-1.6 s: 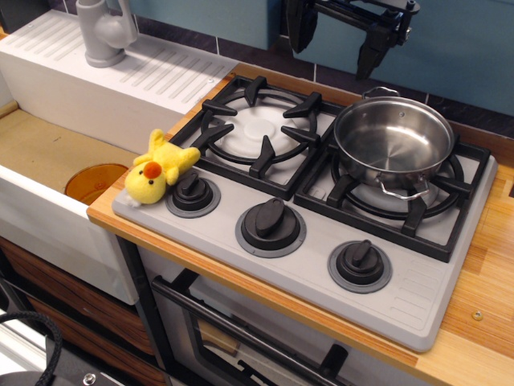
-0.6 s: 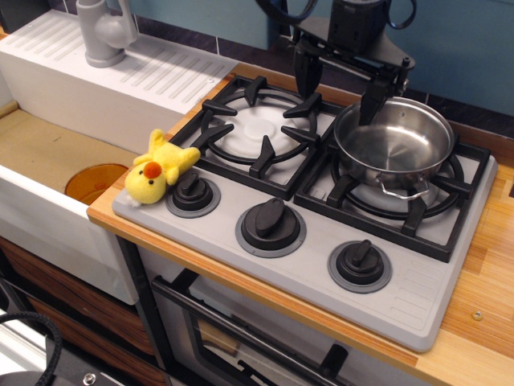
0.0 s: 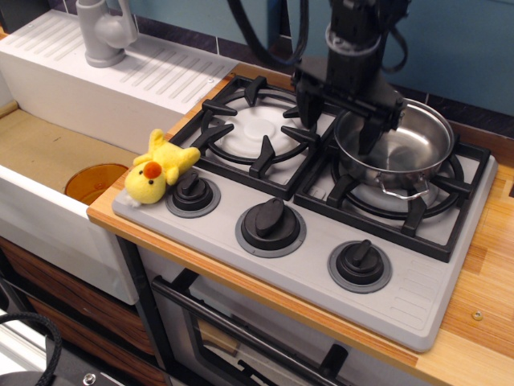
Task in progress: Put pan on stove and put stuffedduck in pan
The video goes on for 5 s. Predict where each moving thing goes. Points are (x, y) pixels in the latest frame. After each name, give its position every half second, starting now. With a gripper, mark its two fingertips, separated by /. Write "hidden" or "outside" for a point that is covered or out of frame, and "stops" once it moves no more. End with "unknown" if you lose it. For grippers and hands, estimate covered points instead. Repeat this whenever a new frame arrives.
steel pan: (394, 144) (394, 146) (394, 148) (377, 153) (345, 121) (302, 77) (273, 73) (261, 84) (261, 94) (259, 101) (259, 101)
black robot gripper: (308, 127)/(364, 154) (318, 132)/(353, 150) (327, 137)/(341, 145) (313, 134)/(327, 141) (286, 98)/(299, 105) (246, 56)/(257, 63) (222, 50)/(232, 56) (212, 65)/(222, 72) (210, 79)/(221, 86) (196, 73)/(227, 96) (181, 49)/(221, 81)

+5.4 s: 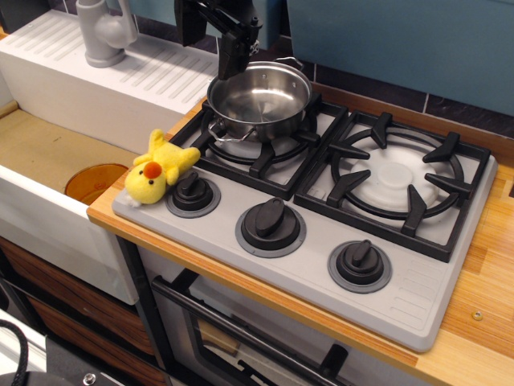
yellow stuffed duck: (158, 168) (158, 168) (158, 168) (158, 168) (158, 168) (157, 168) (153, 166) (150, 157) (124, 139) (125, 81) (163, 37)
black robot gripper: (184, 46)/(223, 80) (176, 50)/(216, 83) (149, 68)/(193, 100) (122, 100)/(170, 135) (114, 142)/(160, 177) (113, 164)/(159, 199) (111, 174)/(156, 203) (123, 170)/(152, 191) (93, 149)/(122, 170) (91, 94)/(124, 117) (131, 47)/(163, 69)

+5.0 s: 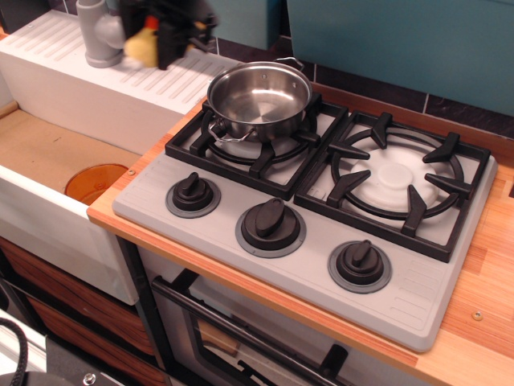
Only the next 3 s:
yellow stuffed duck: (163, 37) (208, 41) (252, 44) (263, 90) (261, 101) stops
black robot gripper: (131, 47)/(163, 69) (174, 49)/(209, 72) (217, 51)/(255, 74) (238, 33)/(287, 66) (259, 17)/(308, 52) (260, 22)/(310, 59) (263, 28)/(314, 66)

